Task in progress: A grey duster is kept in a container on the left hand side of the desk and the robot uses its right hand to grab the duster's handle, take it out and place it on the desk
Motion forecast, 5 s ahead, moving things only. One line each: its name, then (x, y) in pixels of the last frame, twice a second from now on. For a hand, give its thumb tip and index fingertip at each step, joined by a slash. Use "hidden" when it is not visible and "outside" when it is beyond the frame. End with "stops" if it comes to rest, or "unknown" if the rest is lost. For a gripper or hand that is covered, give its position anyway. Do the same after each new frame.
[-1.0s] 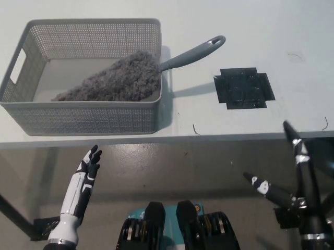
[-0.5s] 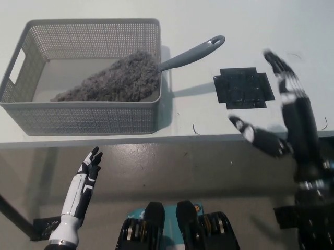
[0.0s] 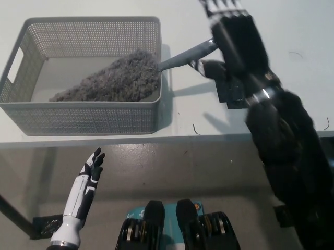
grey duster: (131, 77) (131, 77) (129, 77) (129, 77) (129, 77) (129, 77) (124, 77) (118, 73) (121, 61) (123, 32) hidden
left hand: (99, 168)/(100, 148) (109, 168)/(110, 144) (110, 168)/(111, 143) (112, 170)/(112, 145) (113, 171)/(113, 146) (114, 172)/(114, 148) (116, 174)/(116, 150) (121, 179)/(121, 155) (129, 182)/(124, 157) (134, 183)/(126, 158) (131, 183)/(126, 159)
right hand: (189, 62)/(194, 0) (184, 45)/(168, 0) (186, 53)/(168, 0) (181, 11)/(187, 0) (175, 17)/(180, 0) (171, 62)/(160, 5) (183, 83)/(170, 28) (197, 97)/(184, 51) (198, 84)/(193, 67) (201, 67)/(197, 59) (248, 11)/(252, 10)

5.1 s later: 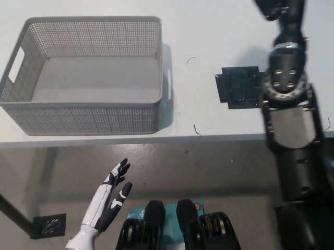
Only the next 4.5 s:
grey duster: hidden hidden (264, 28) (253, 50) (244, 73) (241, 85) (240, 97) stops
left hand: (130, 183)/(126, 159) (126, 183)/(125, 160) (124, 183)/(124, 160) (125, 183)/(124, 160) (129, 184)/(125, 161) (131, 186)/(126, 163) (134, 188)/(126, 164) (135, 189)/(126, 166) (133, 190)/(126, 168) (130, 192)/(125, 171)
right hand: (257, 0)/(264, 0) (307, 24)/(312, 12) (322, 60)/(321, 36) (322, 74)/(317, 43) (309, 84)/(310, 42) (298, 97)/(304, 54) (291, 99)/(306, 52) (286, 83)/(309, 33) (261, 112)/(289, 53) (220, 190)/(251, 125)

